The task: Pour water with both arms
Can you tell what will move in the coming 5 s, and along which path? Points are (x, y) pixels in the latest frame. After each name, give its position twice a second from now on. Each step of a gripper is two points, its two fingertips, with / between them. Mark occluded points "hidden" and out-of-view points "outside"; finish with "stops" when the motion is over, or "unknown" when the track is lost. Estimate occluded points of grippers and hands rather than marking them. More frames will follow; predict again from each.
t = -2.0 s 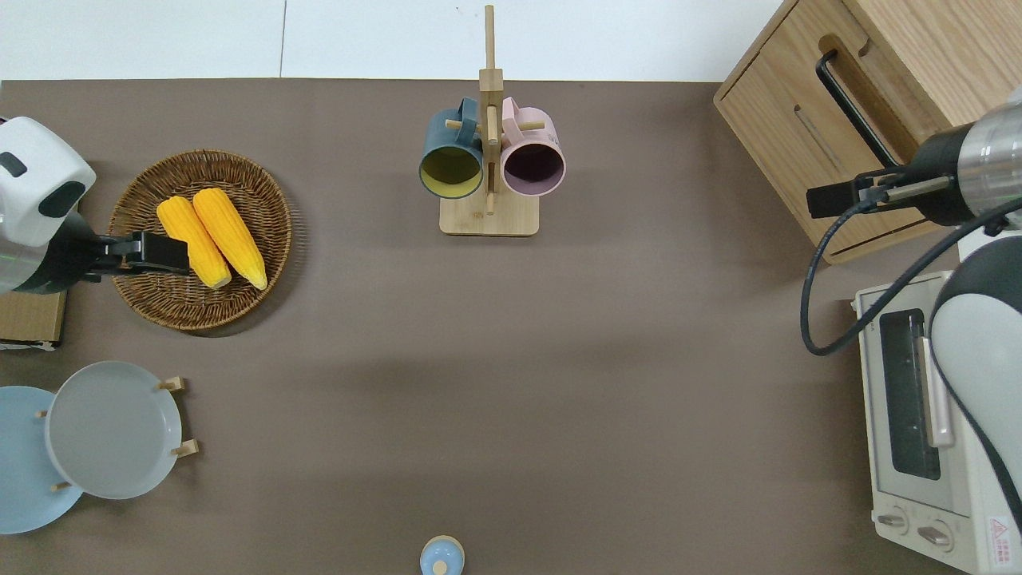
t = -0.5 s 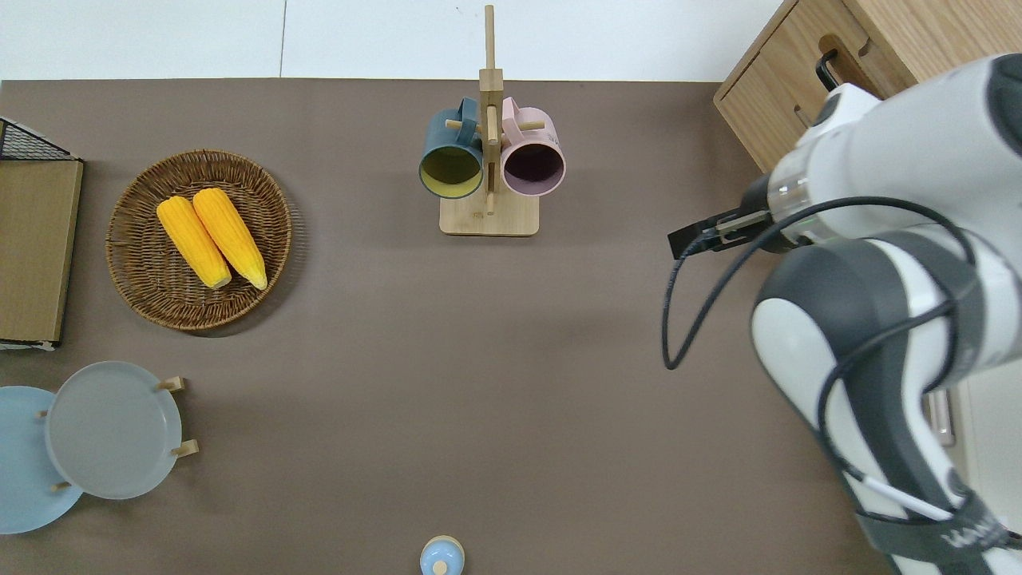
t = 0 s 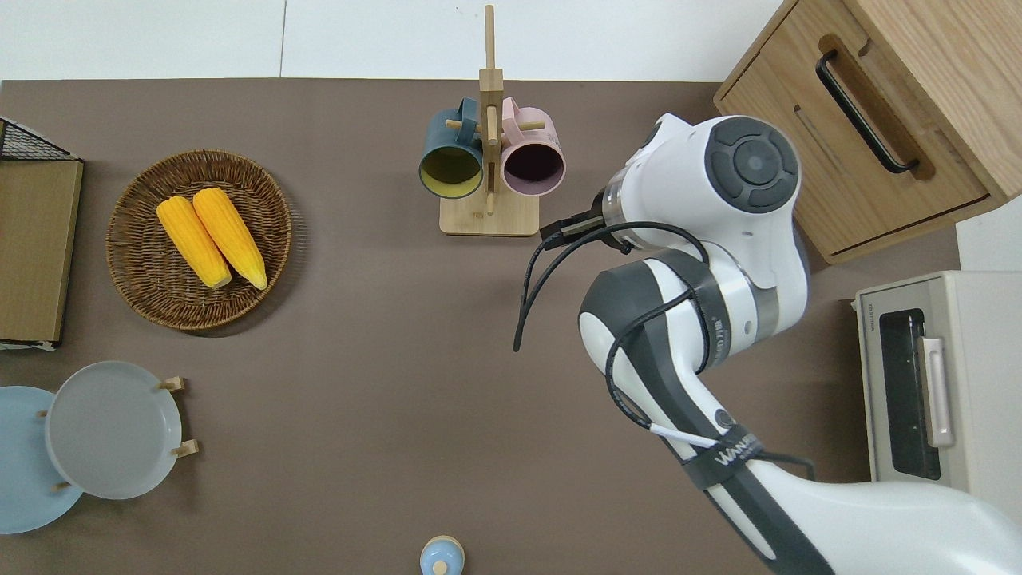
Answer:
pink mug: (532, 152) (532, 152) (532, 152) (532, 151) (533, 149) (536, 146) (539, 143) (544, 137) (572, 125) (607, 118) (638, 135)
right gripper: (541, 230)/(548, 241) (525, 213)/(540, 225) (528, 193)/(550, 202) (534, 174)/(558, 183) (540, 165)/(560, 175) (544, 164)/(560, 173) (547, 161)/(563, 170) (553, 155)/(569, 164) (582, 144)/(597, 153) (616, 137)/(630, 147) (645, 152)/(659, 162)

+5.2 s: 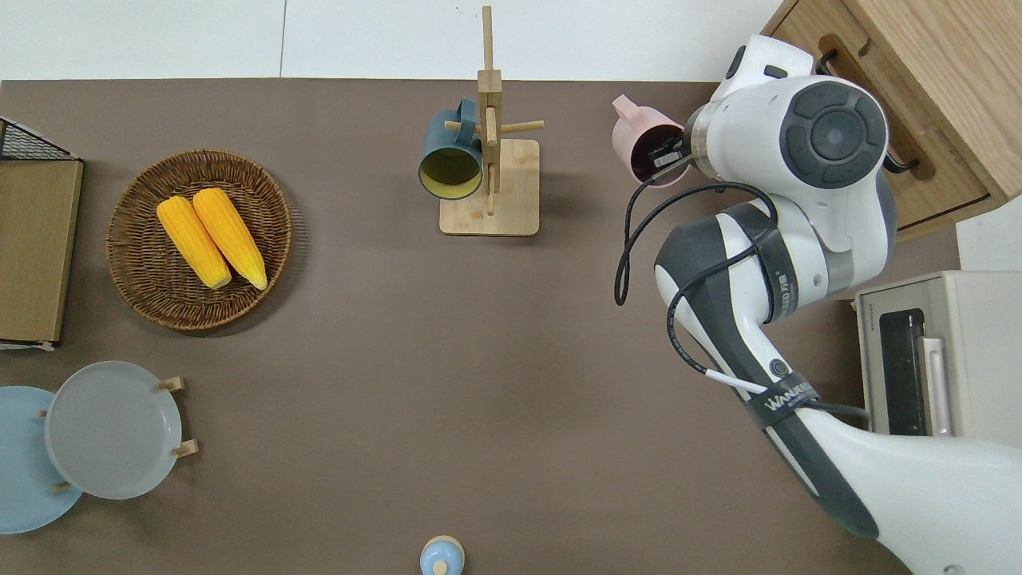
pink mug: (650, 142) (639, 229) (559, 277) (467, 320) (408, 345) (372, 356) (366, 351) (363, 347) stops
white and clear water bottle: hidden hidden (15, 210) (58, 237) (92, 268) (112, 280) (113, 282) (123, 286) (143, 294) (163, 302) (218, 318)
left gripper: outside outside outside (96, 226)/(98, 249) (143, 268)/(136, 288) (163, 280)/(153, 300) (163, 281)/(153, 301) (171, 285)/(161, 305) (190, 294)/(178, 313) (208, 304)/(196, 320) (262, 323)/(244, 334)
right gripper: (656, 158)/(671, 168) (649, 239)/(663, 249) (570, 280)/(585, 289) (477, 321)/(493, 327) (421, 347)/(437, 354) (384, 356)/(401, 361) (378, 350)/(396, 355) (397, 331)/(413, 338) (443, 296)/(456, 310) (489, 262)/(498, 282) (617, 229)/(624, 251)

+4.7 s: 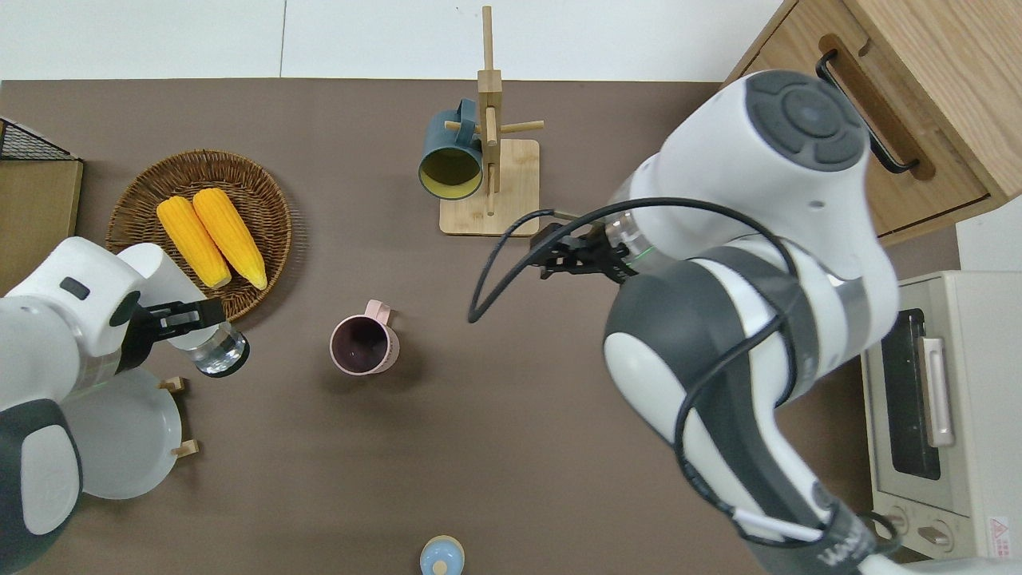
white and clear water bottle: (179, 308) (251, 330) (310, 388) (334, 408) (345, 410) (352, 406) (358, 402) (356, 400) stops
left gripper: (224, 310)/(211, 326) (294, 336)/(271, 344) (352, 399)/(309, 398) (376, 419)/(329, 418) (384, 419)/(335, 420) (388, 412)/(339, 415) (392, 405)/(344, 410) (389, 403)/(340, 408) (384, 402)/(335, 406) stops
right gripper: (533, 246)/(541, 268) (686, 215)/(693, 237) (778, 206)/(785, 224) (789, 207)/(795, 225) (790, 208)/(797, 225) (795, 206)/(800, 224) (799, 205)/(804, 222) stops

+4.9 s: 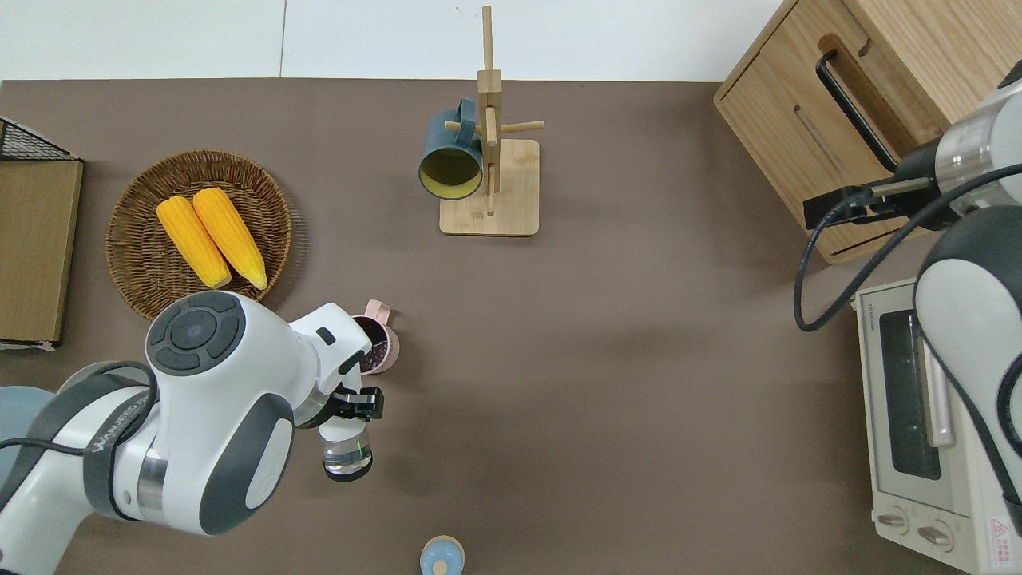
white and clear water bottle: (351, 398) (346, 400) (341, 402) (336, 397) (283, 374) (149, 302) (39, 232) (3, 206) hidden hidden hidden
left gripper: (382, 401)/(332, 406) (379, 405)/(330, 408) (377, 408)/(327, 410) (374, 404)/(326, 406) (321, 379)/(285, 387) (195, 303)/(179, 321) outside outside outside outside outside

